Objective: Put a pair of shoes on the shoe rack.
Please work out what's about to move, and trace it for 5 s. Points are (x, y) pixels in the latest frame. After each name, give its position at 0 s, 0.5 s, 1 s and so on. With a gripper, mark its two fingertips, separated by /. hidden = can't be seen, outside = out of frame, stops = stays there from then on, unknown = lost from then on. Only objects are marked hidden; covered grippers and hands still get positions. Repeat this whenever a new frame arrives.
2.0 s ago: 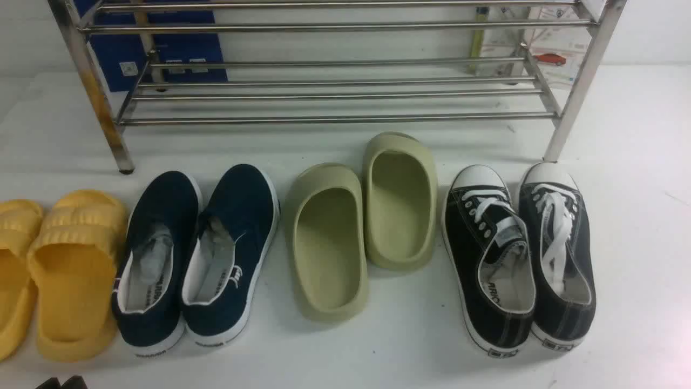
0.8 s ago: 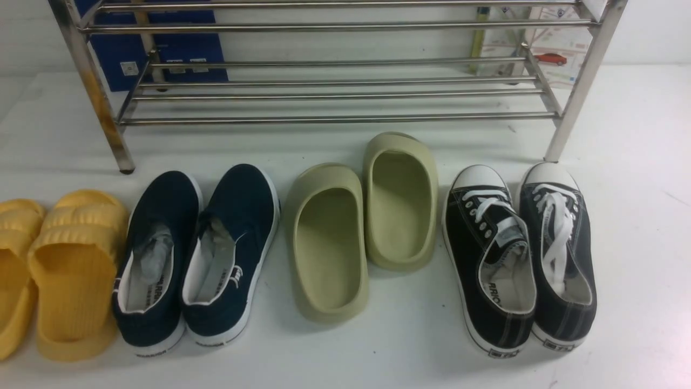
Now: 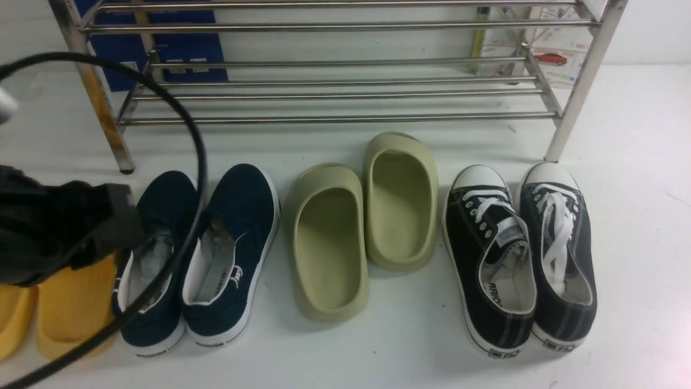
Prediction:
navy slip-on shoe: (157, 263) (157, 263) (157, 263) (155, 263) (146, 180) (193, 123) (203, 104) (213, 84) (213, 88) (214, 90) (215, 82)
robot's left gripper: (118, 222)/(144, 211) (121, 288)/(145, 277) (118, 289)/(141, 278) (129, 276)/(132, 275) (112, 200)/(115, 199) (166, 131)/(169, 130) (182, 100)/(184, 99) (182, 99)/(187, 96) (165, 88)/(197, 76) (202, 138)/(202, 138) (203, 118)/(203, 118)

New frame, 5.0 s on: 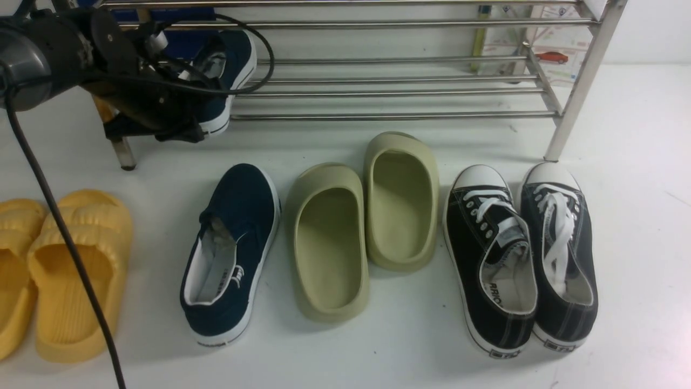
navy slip-on shoe: (230, 255) (230, 255) (230, 255) (230, 246) (229, 225) (253, 168) (275, 120) (285, 102) (278, 89) stops
robot's left gripper: (203, 118)/(203, 118) (185, 134)/(215, 124) (151, 241)/(190, 229) (192, 302)/(224, 292) (203, 278)/(206, 277) (234, 227)/(237, 226) (252, 161)/(254, 160) (265, 134)/(268, 134) (257, 125)/(262, 123) (252, 113)/(277, 104) (238, 84)/(268, 75)

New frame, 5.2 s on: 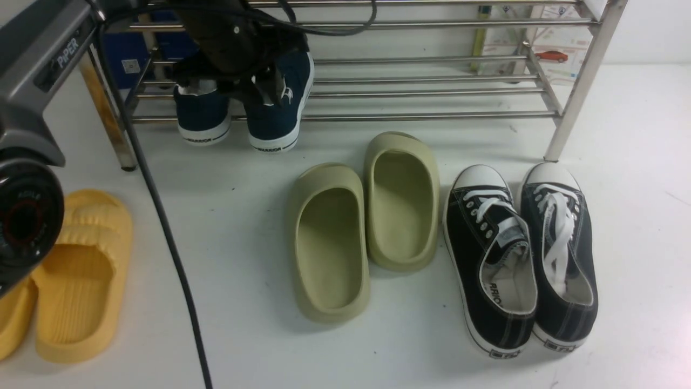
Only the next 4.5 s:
robot's left gripper: (273, 93)/(288, 89) (283, 135)/(283, 135) (279, 127)/(279, 127) (272, 124)/(283, 120) (221, 29)/(248, 20) (1, 153)/(3, 152) outside outside (76, 380)/(79, 380) outside

